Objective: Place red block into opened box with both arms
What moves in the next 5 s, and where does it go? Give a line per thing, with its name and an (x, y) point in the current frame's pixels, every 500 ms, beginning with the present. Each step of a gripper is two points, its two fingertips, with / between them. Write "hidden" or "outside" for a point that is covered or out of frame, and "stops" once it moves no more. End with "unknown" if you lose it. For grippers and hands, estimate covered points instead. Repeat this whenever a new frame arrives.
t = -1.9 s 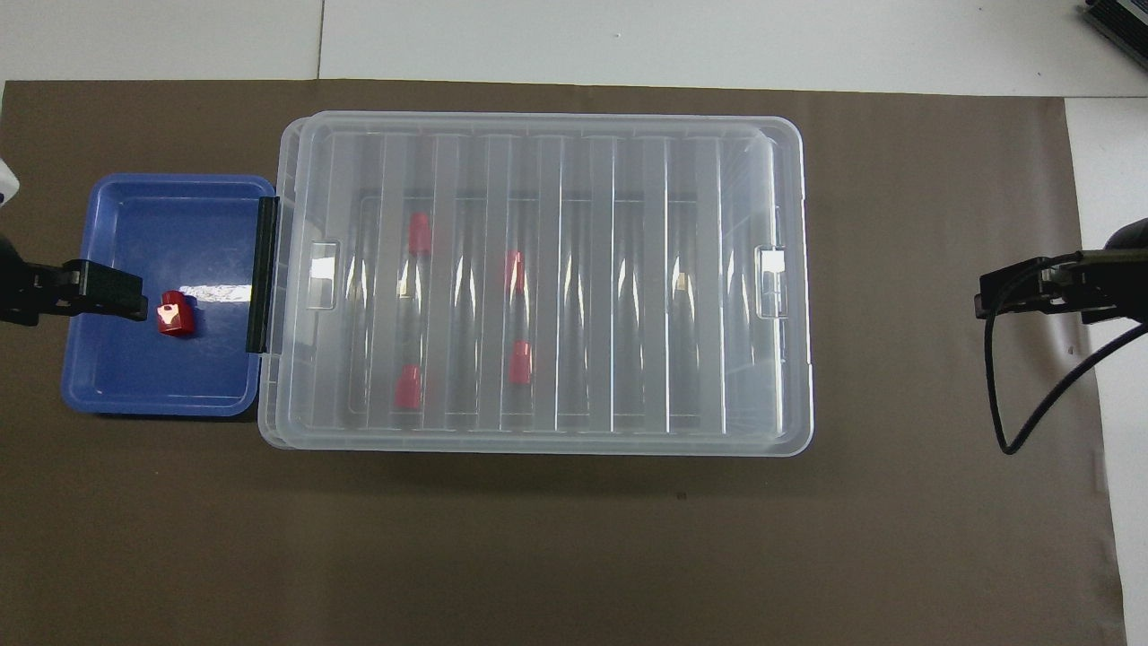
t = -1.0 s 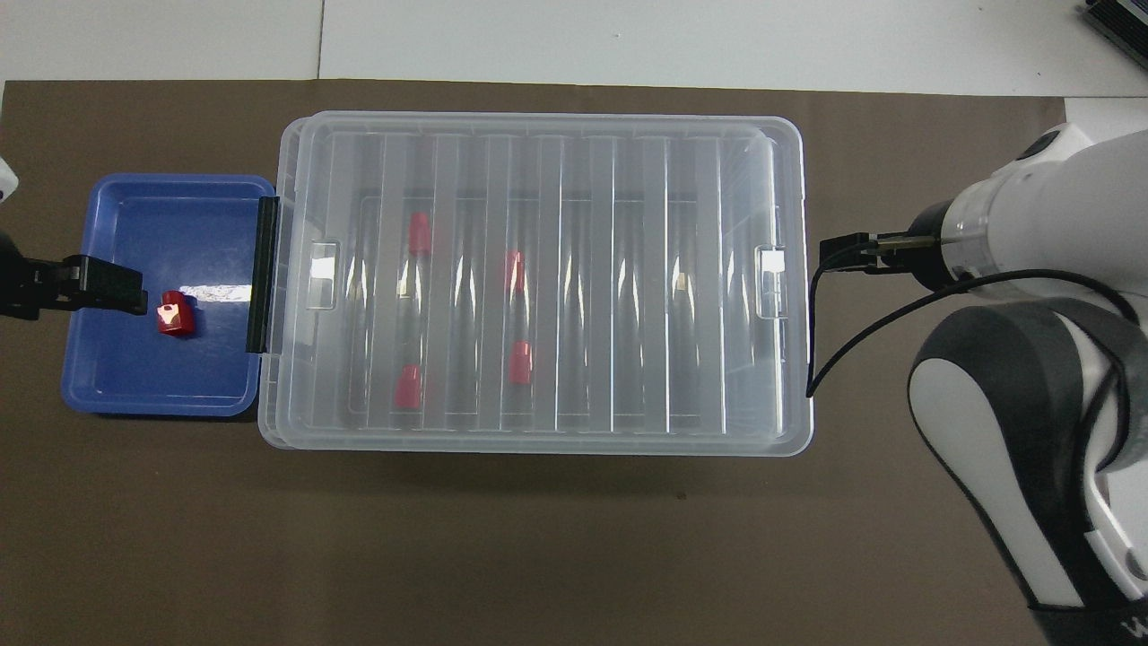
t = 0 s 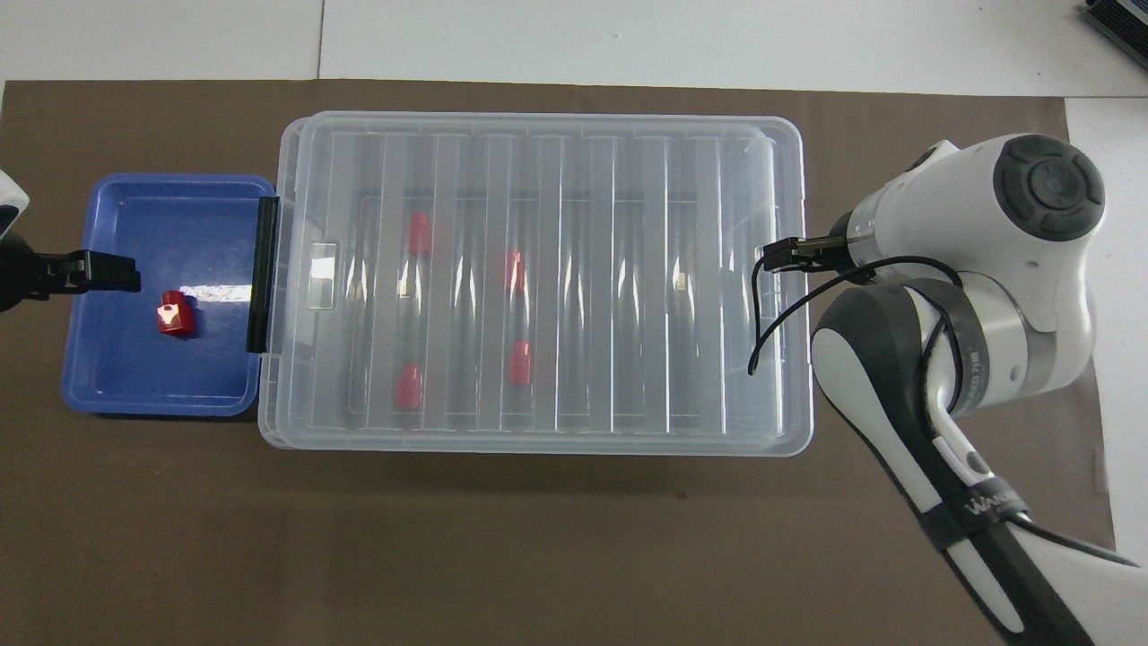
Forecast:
red block: (174, 314) (174, 314) (174, 314) (173, 313) (152, 307) (65, 283) (241, 253) (349, 261) (380, 273) (405, 289) (405, 292)
clear ribbed plastic lid: (540, 280) (567, 280) (612, 280) (639, 280) (679, 282) (687, 282) (701, 284) stops
robot's left gripper: (130, 281)/(43, 289) (155, 269)/(79, 279) (184, 298)/(119, 310) (194, 312)/(138, 322) (177, 311)/(153, 315) (87, 278)/(57, 286) (258, 243)/(227, 256) (362, 247)/(336, 259) (391, 268)/(368, 278) (414, 282)/(393, 290) (415, 287)/(390, 297)
robot's right gripper: (852, 262)/(780, 263) (882, 254)/(807, 262) (927, 256)/(849, 260) (962, 257)/(883, 261) (1002, 259)/(922, 264) (1009, 259)/(928, 264) (1028, 255)/(944, 265) (1035, 254)/(950, 265) (1057, 254)/(969, 257) (1114, 282)/(1017, 279) (1105, 284)/(1009, 279)

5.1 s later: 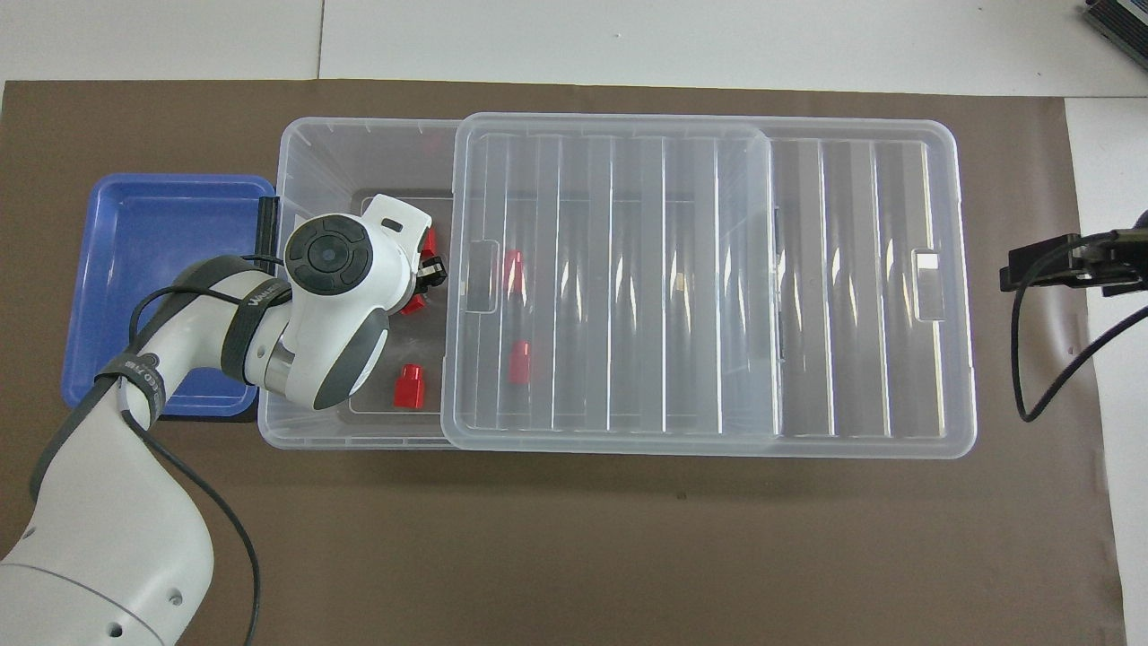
clear ribbed plastic lid: (709, 284) (709, 284) (709, 284) (709, 284) (709, 284) (709, 284) (709, 284) (692, 283) (666, 282) (612, 282) (579, 282)
robot's left gripper: (417, 286)/(388, 297) (429, 279)/(371, 303) (399, 261)/(354, 310) (375, 238)/(344, 301) (267, 251)/(189, 315) (56, 339)/outside (29, 394)/outside (56, 381)/outside (61, 346)/outside (80, 337)/outside (90, 342)/outside
robot's right gripper: (1105, 284)/(1009, 279) (1104, 284)/(1008, 280) (1104, 283)/(1008, 279) (1096, 282)/(1005, 278) (1045, 277)/(1031, 277) (1018, 263)/(1017, 263) (970, 250)/(970, 250) (954, 248)/(954, 248) (906, 246)/(905, 246) (870, 248)/(869, 248) (839, 251)/(839, 251)

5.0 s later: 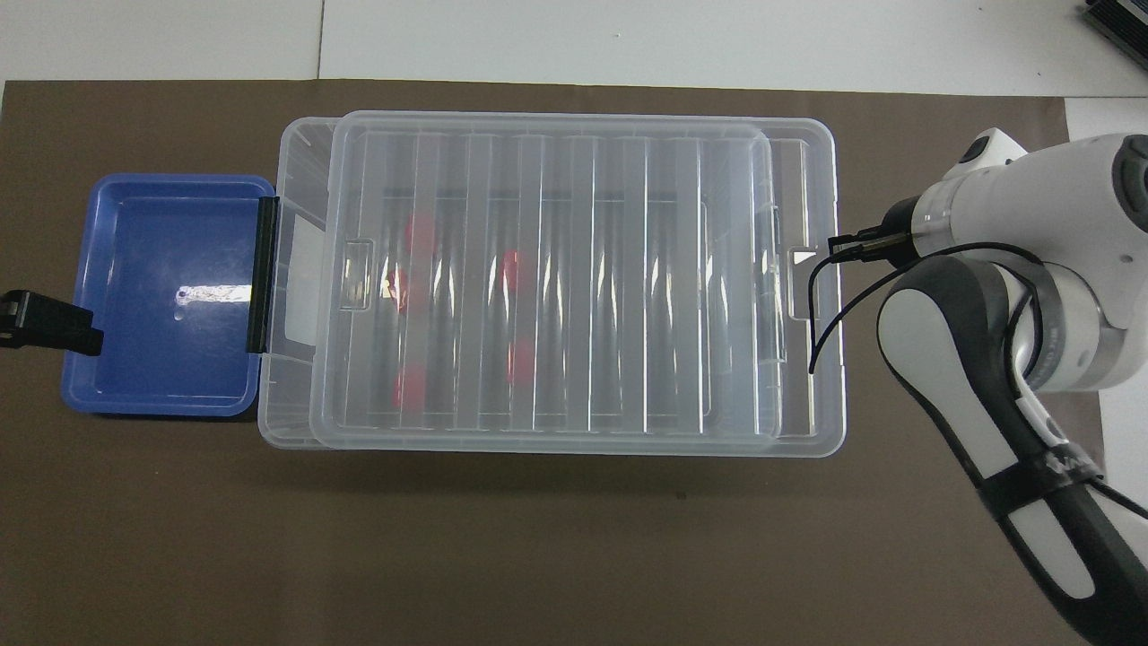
clear ribbed plastic lid: (579, 282) (569, 282) (554, 282) (540, 282) stops
robot's right gripper: (841, 251)/(840, 251) (829, 253)/(828, 253) (816, 253)/(815, 254) (804, 255)/(804, 255) (802, 255)/(801, 255) (800, 255)/(799, 255) (799, 255)/(798, 256) (793, 256)/(793, 257) (848, 249)/(847, 249) (981, 259)/(936, 262) (1074, 298)/(976, 286)

